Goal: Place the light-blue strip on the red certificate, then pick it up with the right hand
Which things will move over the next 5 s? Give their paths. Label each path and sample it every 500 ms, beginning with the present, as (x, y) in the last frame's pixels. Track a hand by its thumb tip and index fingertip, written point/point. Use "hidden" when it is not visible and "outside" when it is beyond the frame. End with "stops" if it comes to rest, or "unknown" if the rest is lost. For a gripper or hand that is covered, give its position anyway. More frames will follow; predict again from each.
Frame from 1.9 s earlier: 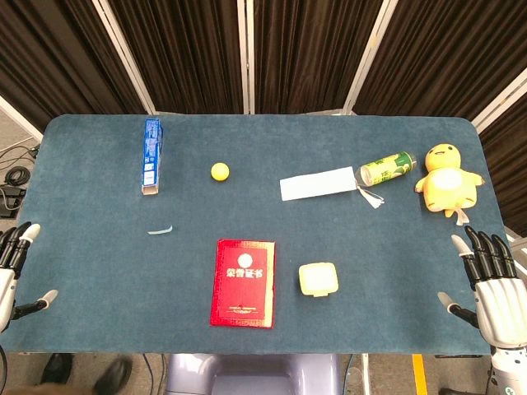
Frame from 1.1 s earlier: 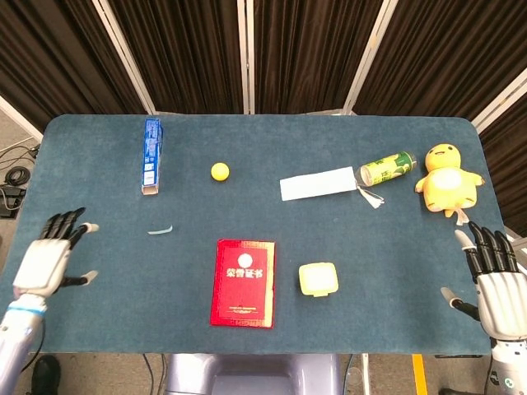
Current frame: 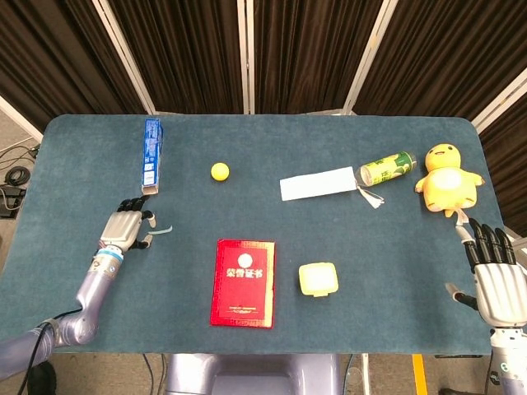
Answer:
light-blue strip: (161, 231) (161, 231) (161, 233) (185, 235) (234, 251) (240, 261) (237, 280) stops
left robot hand: (151, 235)/(153, 225) (150, 232)/(152, 229) (150, 233)/(152, 230) (174, 232)/(177, 228) (225, 243)/(228, 239) (232, 255)/(236, 251) (219, 281)/(233, 255) (209, 275)/(232, 221) (119, 247)/(118, 184) (91, 257)/(80, 194) (79, 261)/(65, 197)
right robot hand: (447, 285)/(458, 226) (448, 284)/(459, 225) (449, 284)/(460, 225) (451, 283)/(464, 225) (457, 281)/(473, 223) (462, 281)/(480, 221) (460, 281)/(478, 221) (459, 282)/(477, 223) (427, 263)/(414, 224) (320, 269)/(312, 255) (258, 278)/(250, 274)

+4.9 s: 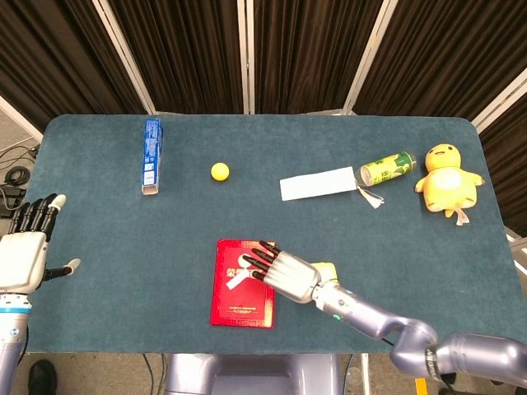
light-blue strip: (237, 280) (237, 280) (237, 280) (238, 277) (245, 275) (249, 273) (249, 273) (247, 272) stops
right robot hand: (259, 278)/(252, 274) (251, 279)/(243, 276) (249, 276)/(244, 273) (251, 276)/(246, 273) (252, 275)/(247, 272) (251, 274)/(246, 271) (249, 274)/(244, 270) (247, 273)/(242, 270) (247, 274)/(242, 272) (248, 272)/(243, 269) (247, 268)/(238, 259)

